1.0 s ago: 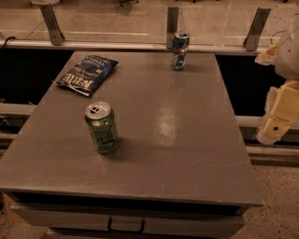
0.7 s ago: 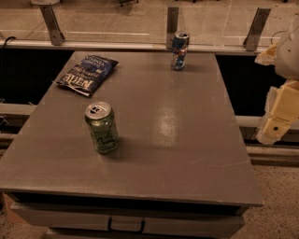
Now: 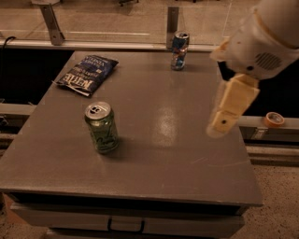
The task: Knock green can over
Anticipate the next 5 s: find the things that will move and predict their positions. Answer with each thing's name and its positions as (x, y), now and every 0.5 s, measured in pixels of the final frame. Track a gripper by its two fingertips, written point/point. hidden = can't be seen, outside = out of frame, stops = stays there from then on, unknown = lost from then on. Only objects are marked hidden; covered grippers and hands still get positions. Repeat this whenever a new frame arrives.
green soda can: (102, 127) (102, 127) (102, 127) (102, 127) (102, 127) (100, 128) (96, 131) (108, 112) (121, 92) (128, 95) (132, 108)
robot gripper: (213, 133)/(212, 56) (162, 141)/(162, 66) (127, 151)/(123, 79) (119, 154)/(115, 87) (112, 152)/(110, 94) (103, 148)/(104, 102) (90, 139)/(95, 112) (102, 120)/(106, 93) (114, 100)/(118, 73) (123, 105)/(123, 79) (128, 120)/(125, 95)

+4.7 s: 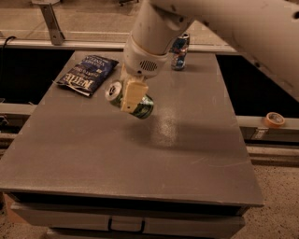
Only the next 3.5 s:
green soda can: (129, 99) (133, 112) (133, 120) (131, 125) stops
robot gripper: (126, 110)/(123, 84) (128, 125)/(127, 100) (128, 135)/(126, 110) (126, 143)/(122, 116) (130, 147)/(127, 101) (141, 144)/(135, 80) (177, 122)/(168, 61) (206, 105)/(199, 47)

